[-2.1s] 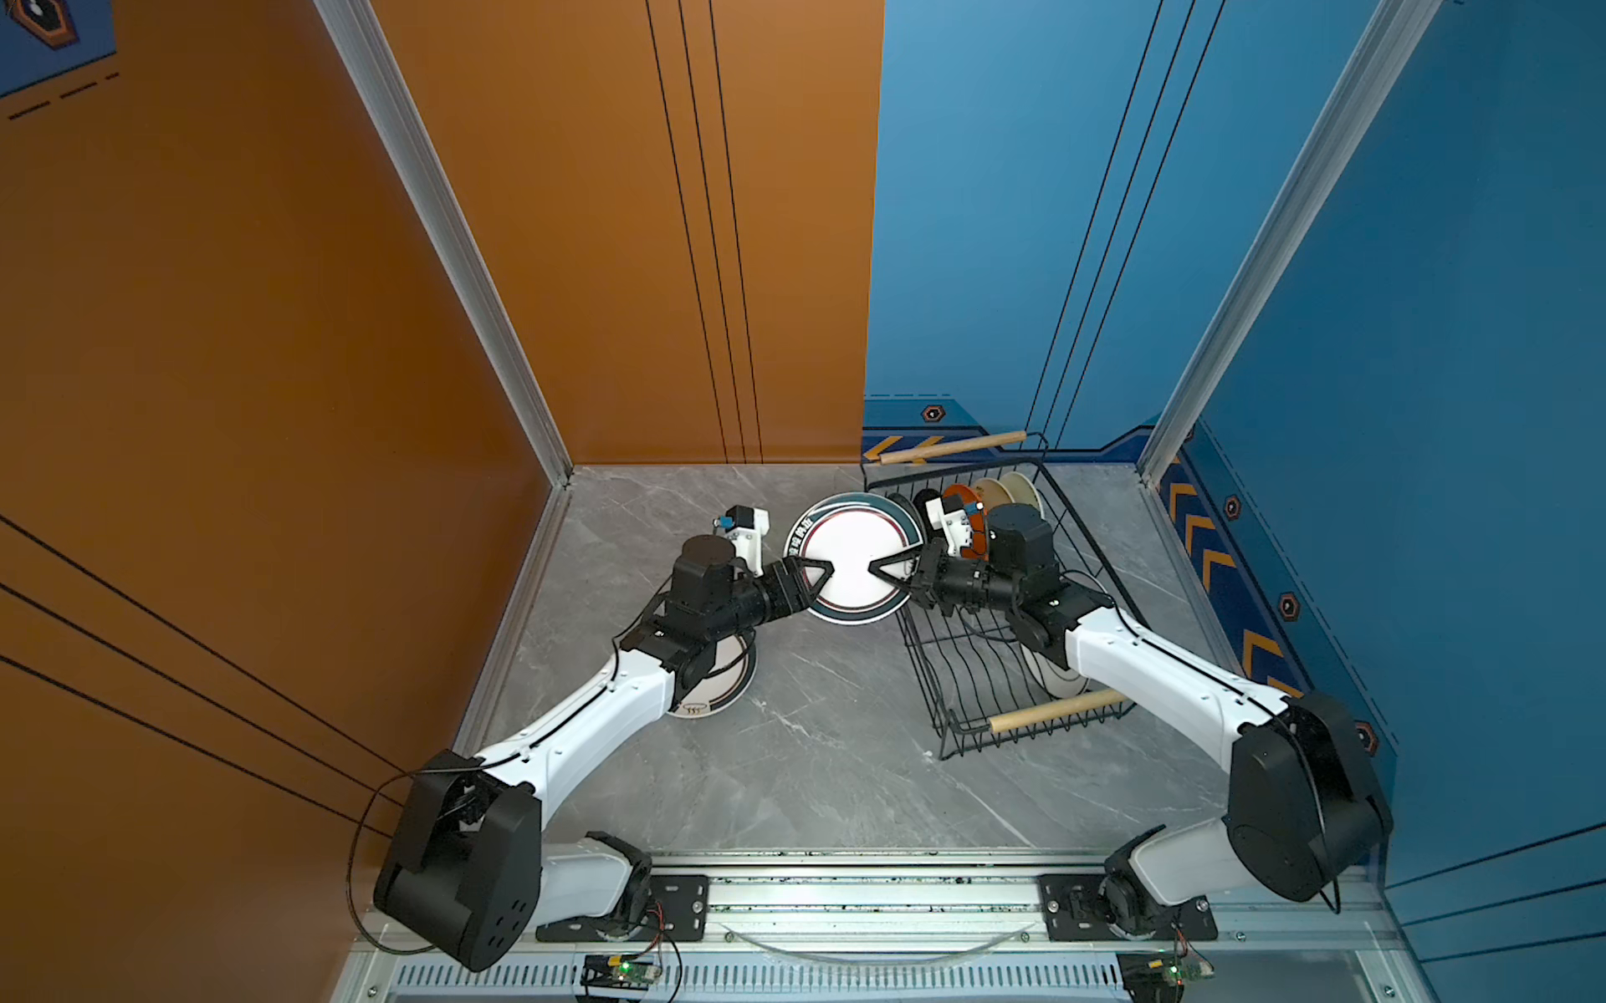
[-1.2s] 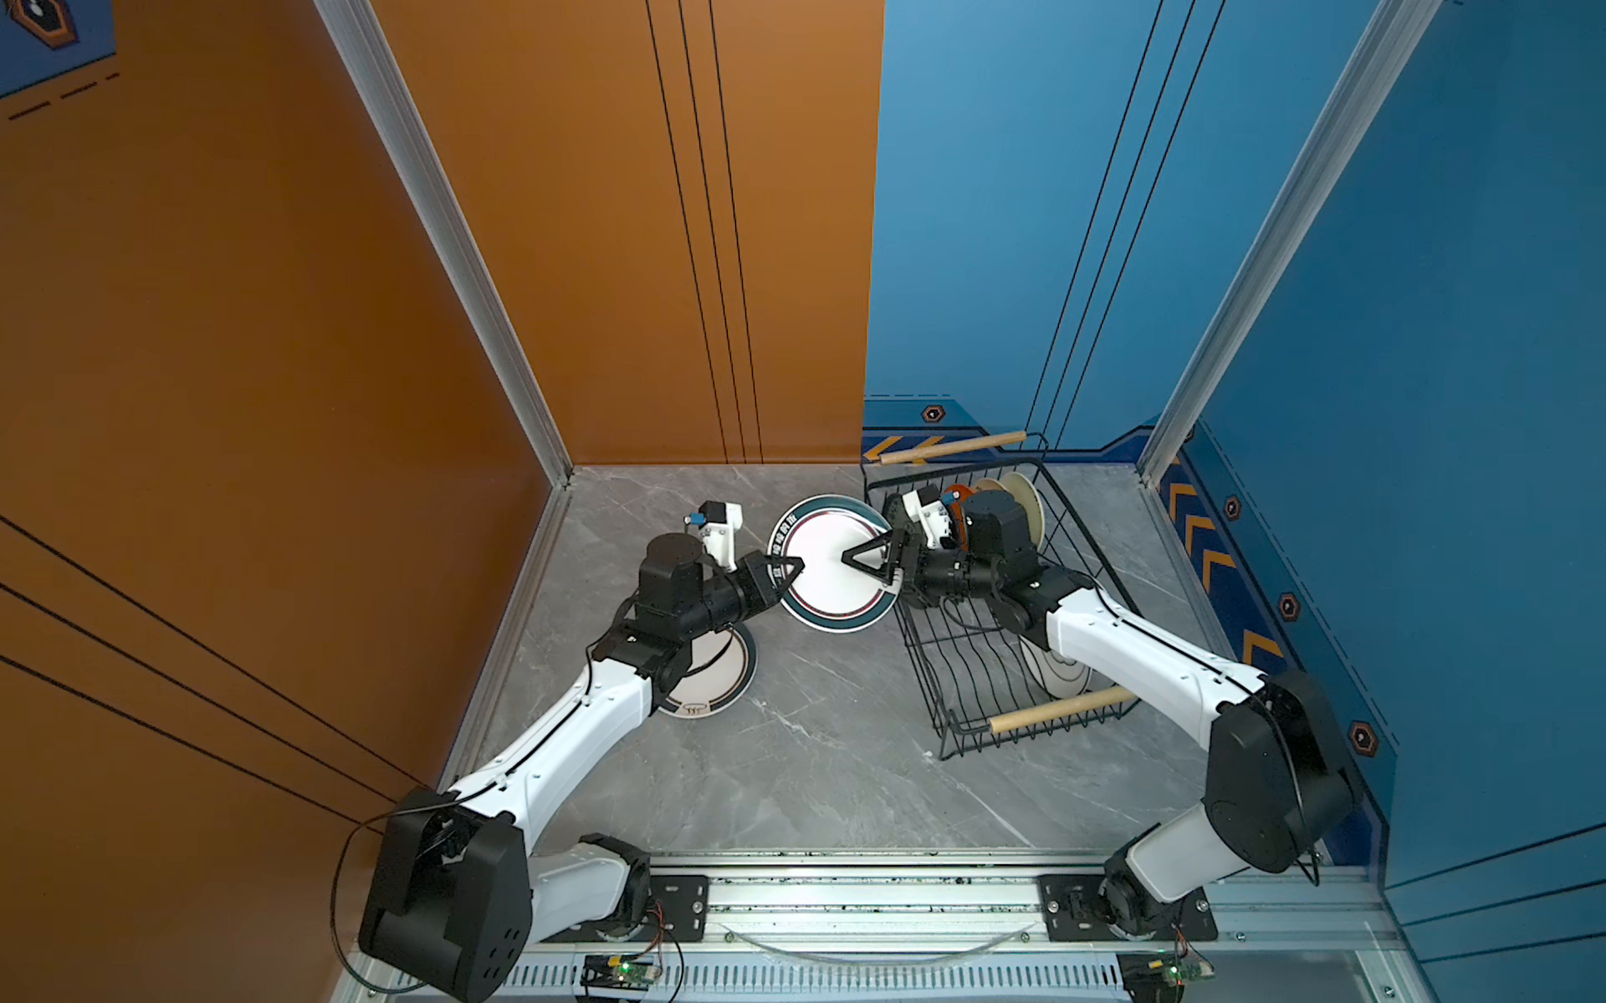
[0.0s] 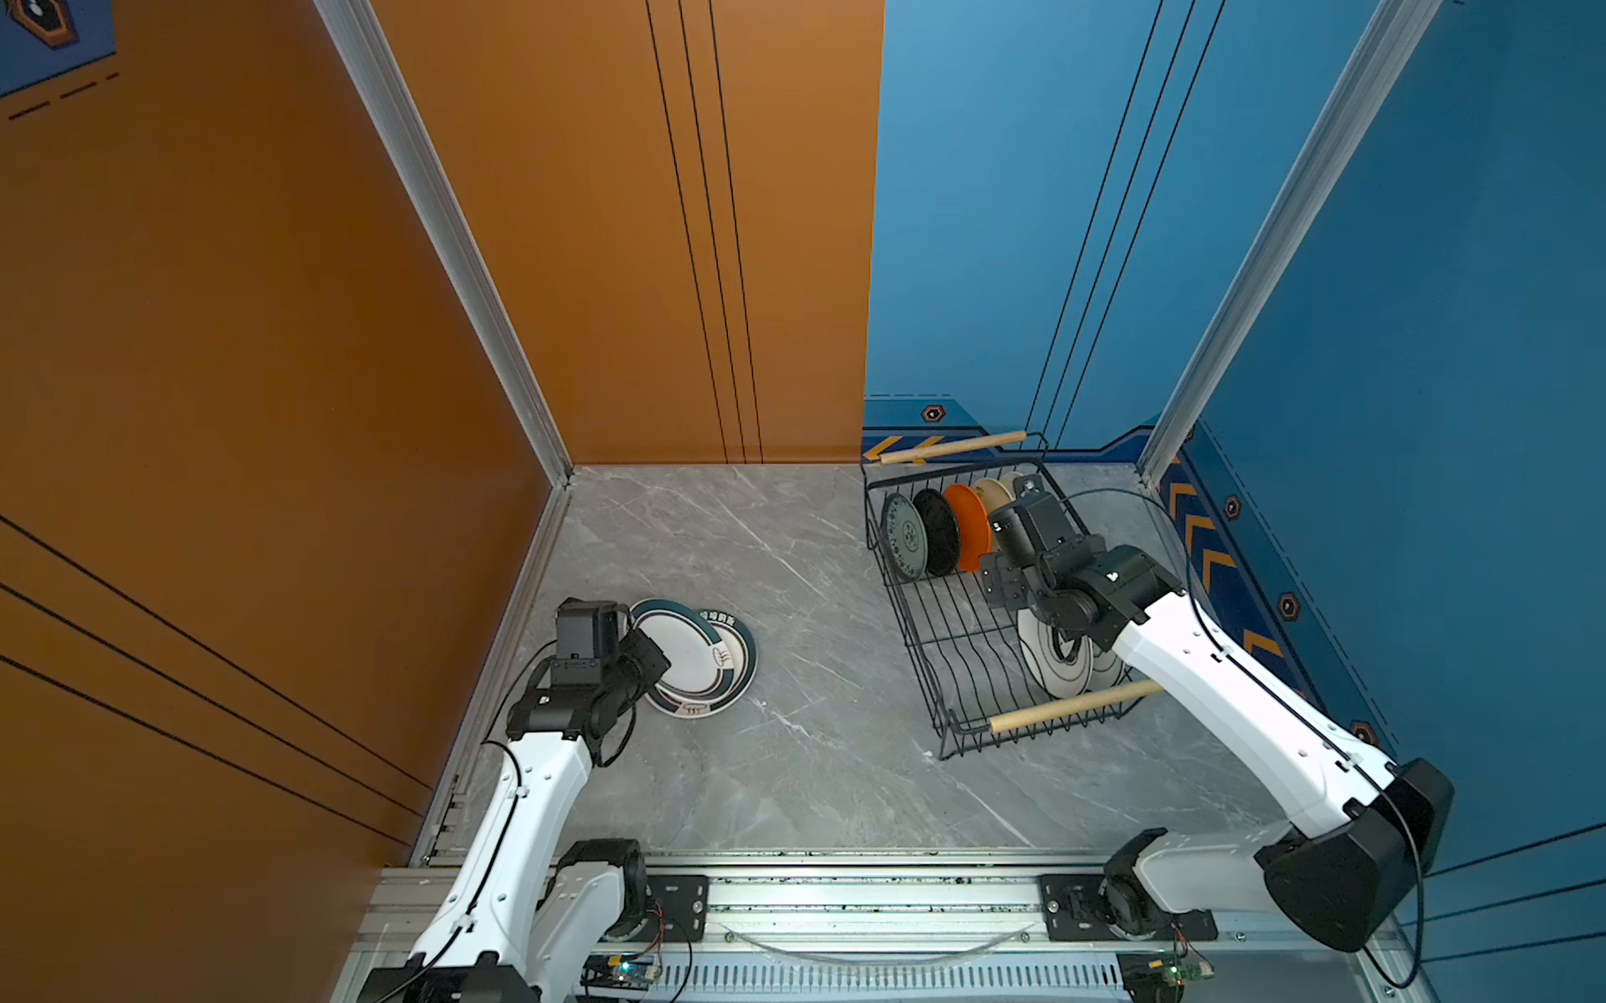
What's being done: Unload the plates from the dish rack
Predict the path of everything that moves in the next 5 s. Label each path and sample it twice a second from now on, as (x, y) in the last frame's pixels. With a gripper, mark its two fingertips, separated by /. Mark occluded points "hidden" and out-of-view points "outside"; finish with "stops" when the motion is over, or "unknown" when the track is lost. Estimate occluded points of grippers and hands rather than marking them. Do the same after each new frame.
white plate with green and red rim: (670, 649) (678, 656) (687, 661) (700, 662) stops
robot's left gripper: (650, 658)/(652, 655) (647, 666)/(652, 662) (642, 686)/(654, 676) (640, 698)/(661, 678) (635, 697)/(672, 664) (680, 650)/(734, 623) (725, 636)/(781, 618) (730, 627)/(787, 611) (747, 625)/(803, 611) (760, 614)/(819, 607) (758, 611)/(817, 604)
robot's right gripper: (1001, 569)/(1076, 556) (989, 582)/(1061, 569) (979, 596)/(1050, 581) (975, 607)/(1042, 593) (976, 618)/(1041, 608) (1009, 604)/(1077, 600) (1028, 619)/(1087, 618) (1039, 635)/(1079, 634) (1052, 637)/(1071, 637) (1070, 635)/(1075, 635) (1072, 623)/(1075, 623)

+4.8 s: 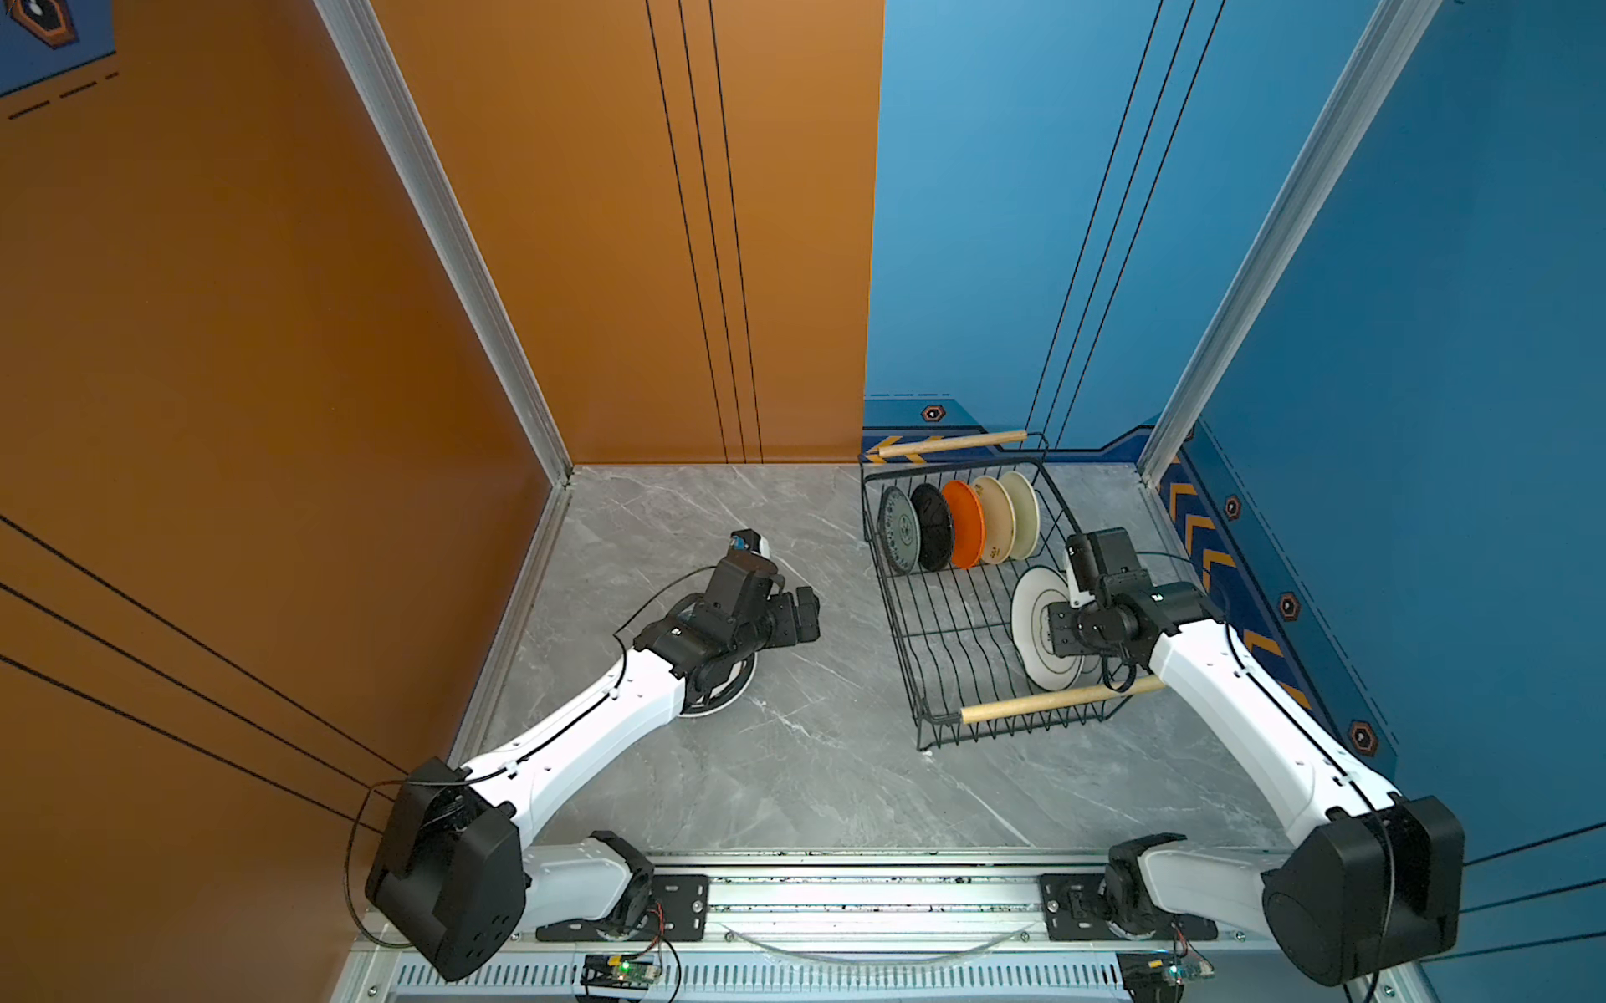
white plate with black characters: (1046, 629) (1046, 592) (1014, 525) (934, 522) (877, 542) (854, 544) (812, 552) (725, 582) (668, 629) (668, 651) (679, 663)
robot's left gripper: (759, 611)/(818, 604) (761, 605)/(820, 598) (782, 588)/(839, 583) (808, 575)/(860, 570) (823, 570)/(855, 564) (827, 567)/(837, 564) (802, 568)/(806, 566) (686, 603)/(690, 600) (651, 659)/(655, 655) (651, 672)/(655, 668) (658, 692)/(667, 682)
robot's right gripper: (1071, 631)/(1074, 630) (1075, 597)/(1079, 597) (1041, 541)/(1043, 542) (958, 541)/(959, 542) (902, 562)/(903, 564) (880, 563)/(882, 567) (860, 550)/(872, 570) (904, 538)/(953, 544) (973, 575)/(1042, 568) (977, 582)/(1046, 573) (971, 591)/(1039, 579)

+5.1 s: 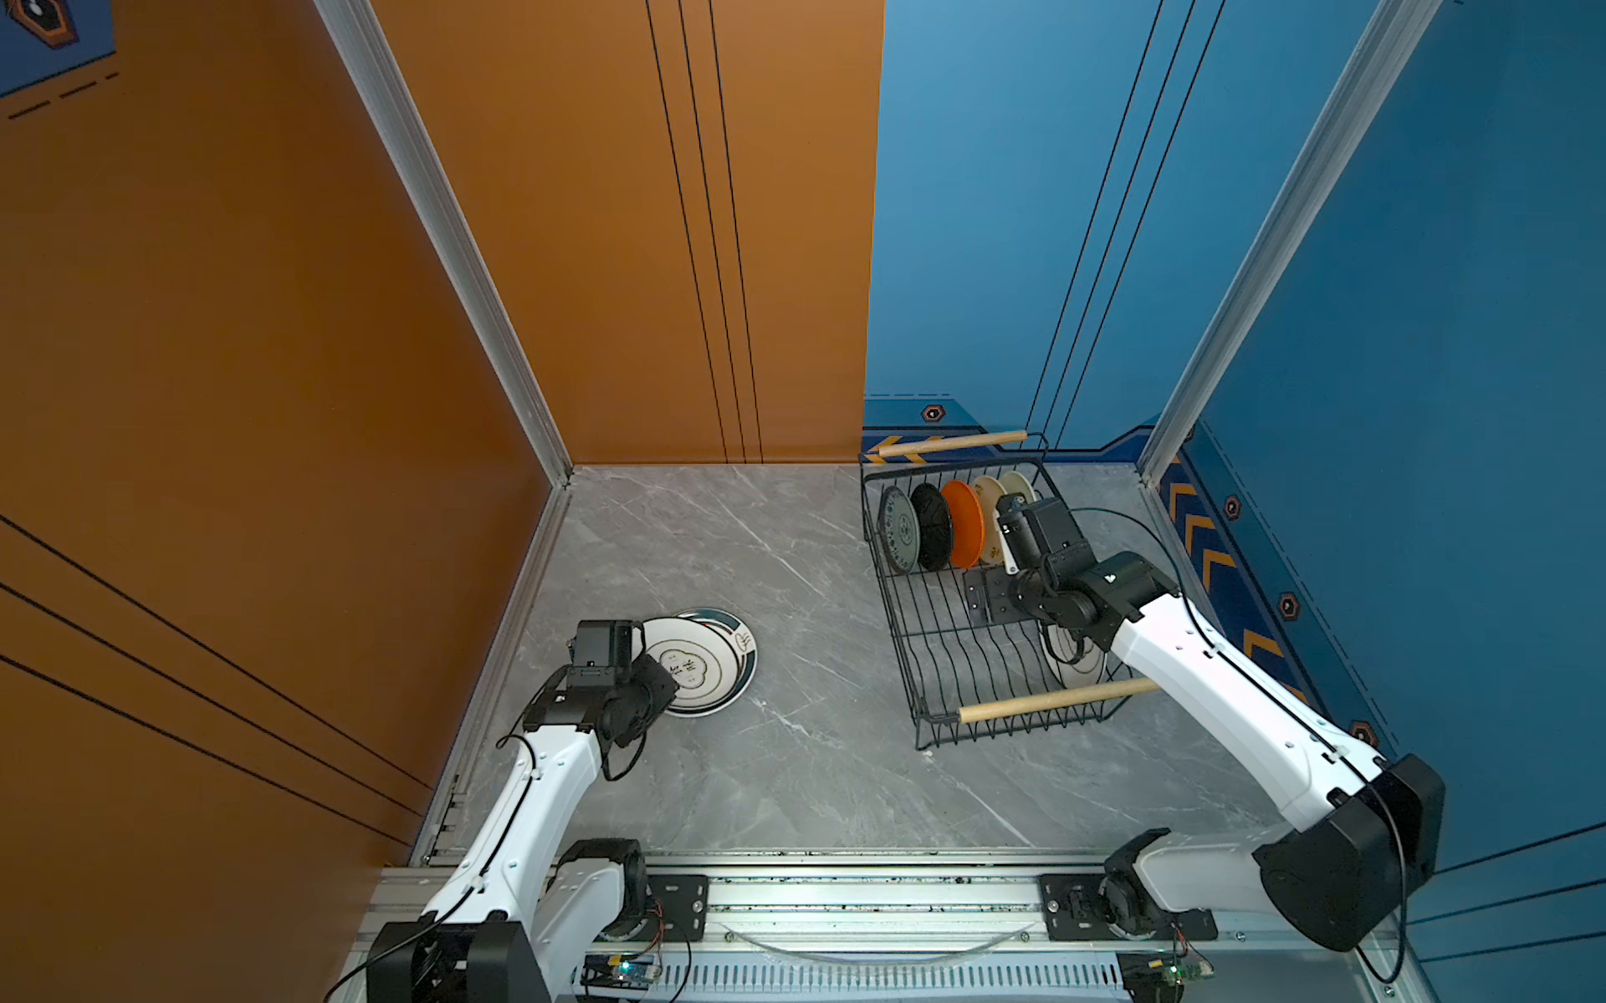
white plate with black characters: (1072, 632) (1072, 632) (1072, 632) (1072, 632) (1072, 632) (1072, 632) (1072, 632) (1069, 632) (1061, 629) (1061, 585) (1061, 540)
robot's left gripper: (658, 698)/(668, 687) (659, 702)/(672, 688) (657, 707)/(678, 683) (652, 709)/(691, 669) (639, 686)/(687, 643) (686, 655)/(739, 624) (711, 648)/(769, 627) (723, 647)/(782, 628) (727, 630)/(786, 617) (724, 620)/(784, 608) (724, 616)/(783, 604)
robot's right gripper: (971, 593)/(1039, 581) (968, 597)/(1035, 583) (966, 600)/(1033, 587) (969, 601)/(1035, 588) (1017, 594)/(1087, 589) (1049, 603)/(1109, 604) (1059, 623)/(1093, 624) (1071, 631)/(1086, 631) (1082, 632)/(1086, 632) (1094, 611)/(1098, 611) (1094, 556)/(1098, 556)

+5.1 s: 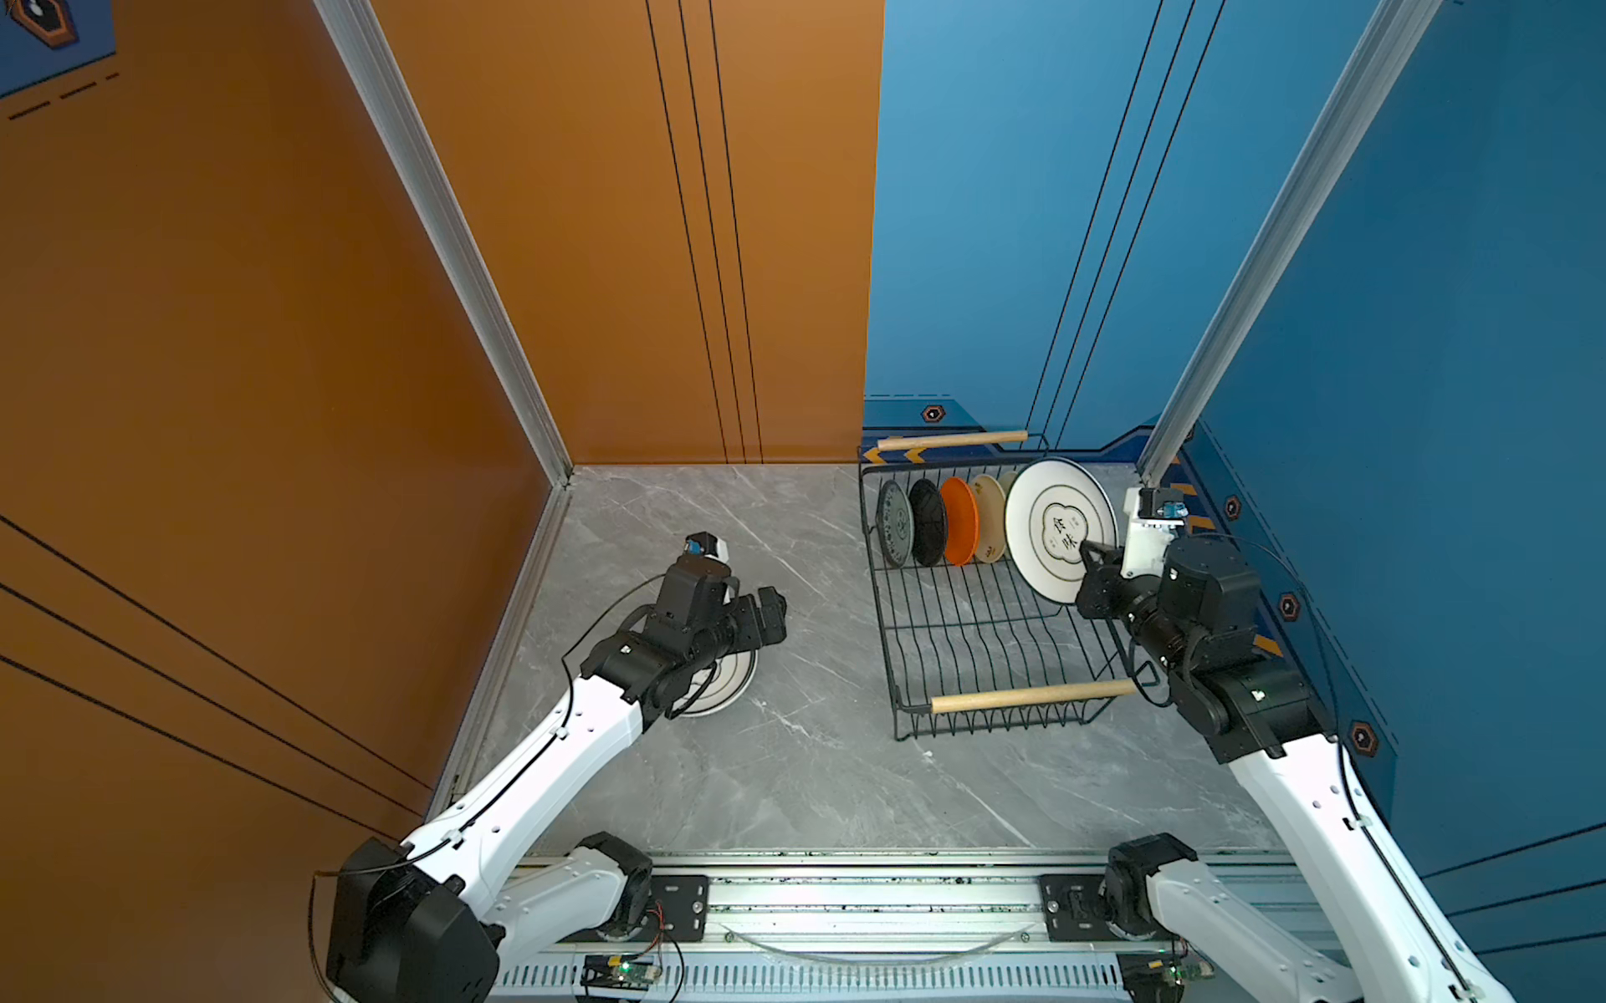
white plate with black characters: (1061, 532) (951, 507) (866, 534) (828, 557) (816, 567) (813, 569) (735, 604) (678, 638) (675, 654) (683, 659) (689, 659)
robot's left gripper: (725, 615)/(785, 603) (752, 588)/(806, 577) (775, 581)/(823, 571) (783, 582)/(811, 573) (780, 584)/(789, 580) (779, 582)/(781, 580) (702, 608)/(705, 606) (652, 654)/(655, 651) (645, 672)/(650, 666) (641, 685)/(652, 672) (640, 697)/(655, 680)
robot's right gripper: (1086, 546)/(1090, 546) (976, 524)/(978, 525) (893, 547)/(894, 548) (856, 567)/(858, 569) (838, 580)/(842, 584) (830, 578)/(847, 591) (875, 548)/(922, 556) (951, 560)/(1019, 557) (956, 565)/(1025, 560) (949, 571)/(1017, 564) (943, 575)/(1009, 566)

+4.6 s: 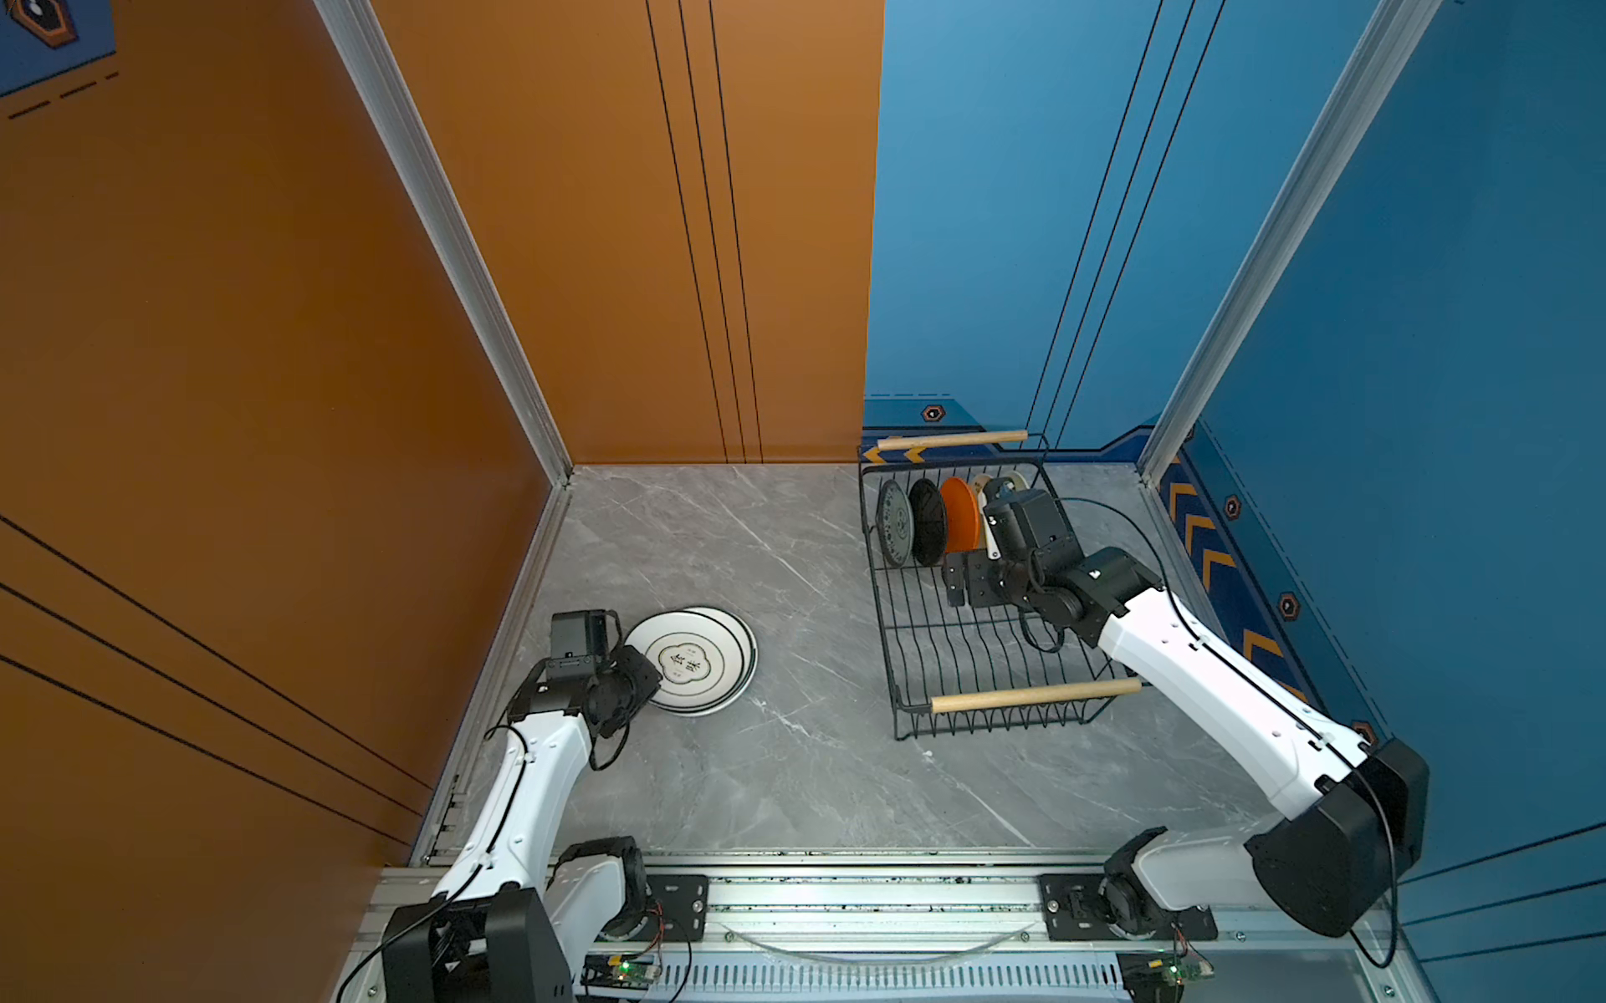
small teal patterned plate: (896, 522) (896, 522) (896, 522) (896, 522) (896, 522) (896, 522) (896, 522) (896, 522) (898, 527) (913, 545) (922, 569)
robot's left gripper: (642, 690)/(653, 677) (637, 699)/(657, 677) (631, 706)/(664, 673) (634, 685)/(683, 646) (641, 678)/(690, 640) (644, 674)/(694, 636) (640, 664)/(693, 628) (648, 650)/(703, 617) (666, 624)/(727, 602) (676, 617)/(736, 597) (679, 614)/(740, 596)
robot's right gripper: (947, 572)/(1014, 565) (943, 575)/(1009, 567) (935, 583)/(999, 572) (907, 553)/(961, 542) (893, 536)/(930, 528) (889, 529)/(917, 521) (892, 526)/(912, 520) (901, 520)/(910, 518) (912, 524)/(919, 522) (923, 507)/(928, 505) (920, 517)/(935, 512)

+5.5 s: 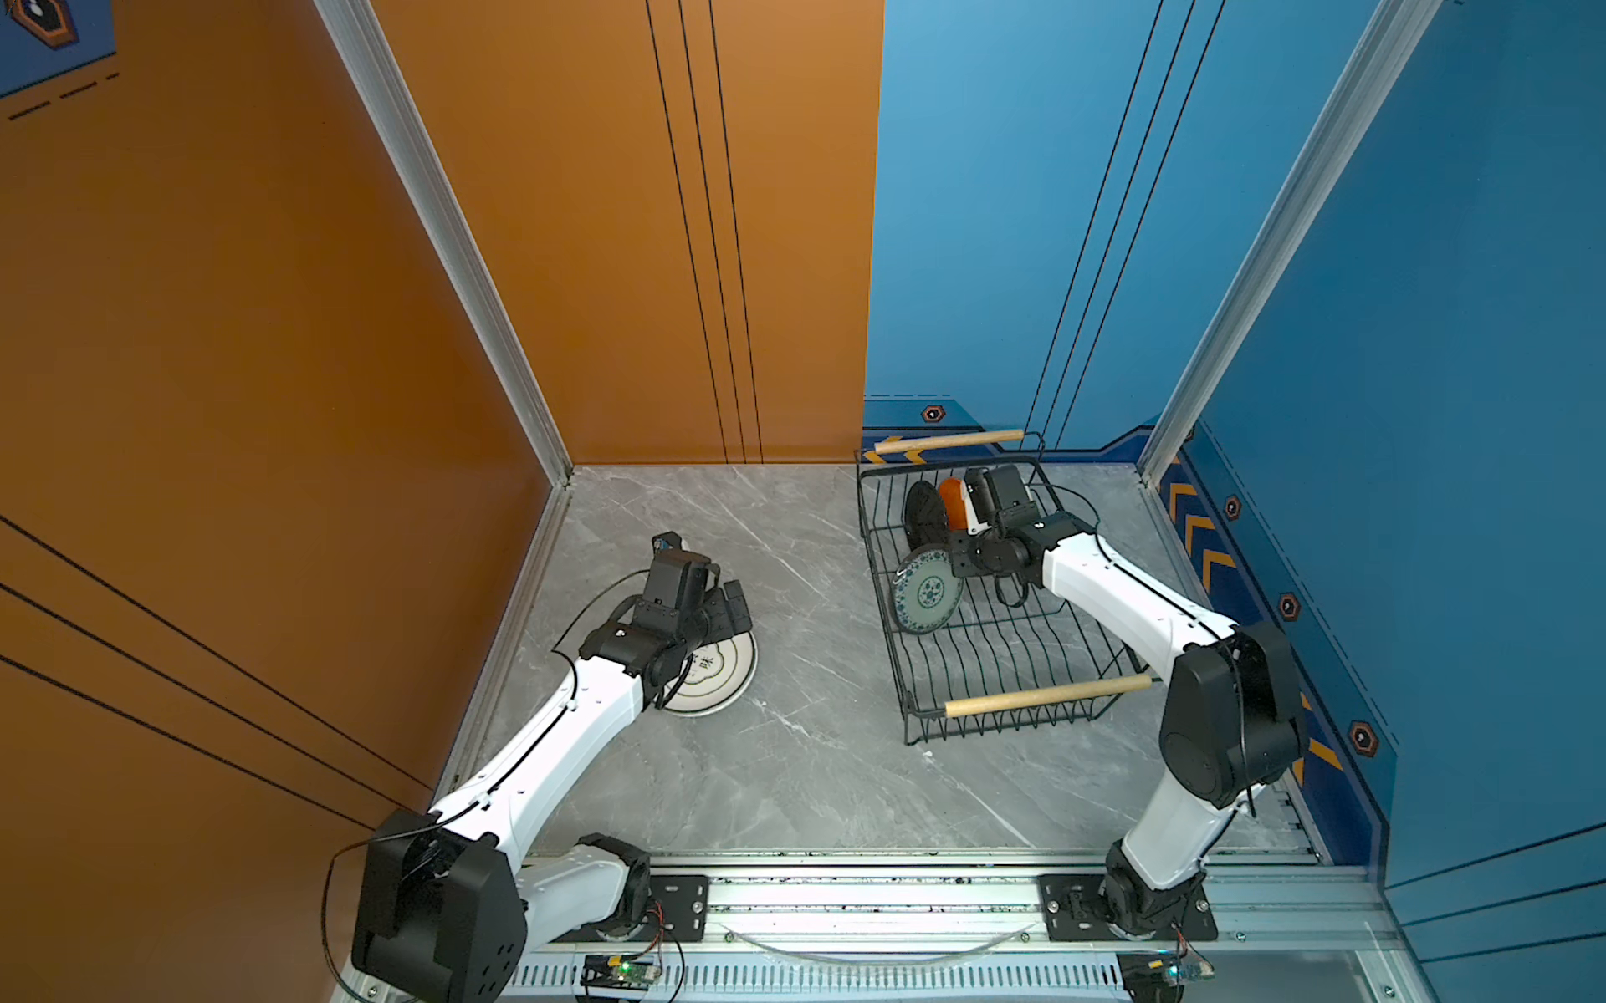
small teal patterned plate: (926, 589) (926, 589) (926, 587) (924, 584) (921, 582) (921, 574) (921, 530) (887, 489) (834, 504) (809, 513) (813, 507)
robot's left gripper: (681, 616)/(741, 599) (681, 616)/(741, 599) (681, 614)/(742, 597) (680, 614)/(740, 597) (678, 614)/(739, 597) (678, 615)/(739, 598) (686, 616)/(746, 599) (722, 582)/(776, 568) (761, 542)/(807, 528) (781, 534)/(808, 523) (788, 520)/(793, 517)
robot's right gripper: (952, 554)/(977, 552) (940, 580)/(961, 581) (938, 587)/(953, 589) (938, 584)/(946, 585) (941, 580)/(945, 580) (939, 569)/(943, 569) (941, 534)/(945, 533) (914, 487)/(918, 487) (854, 506)/(857, 507) (829, 515)/(831, 516) (831, 512)/(838, 517)

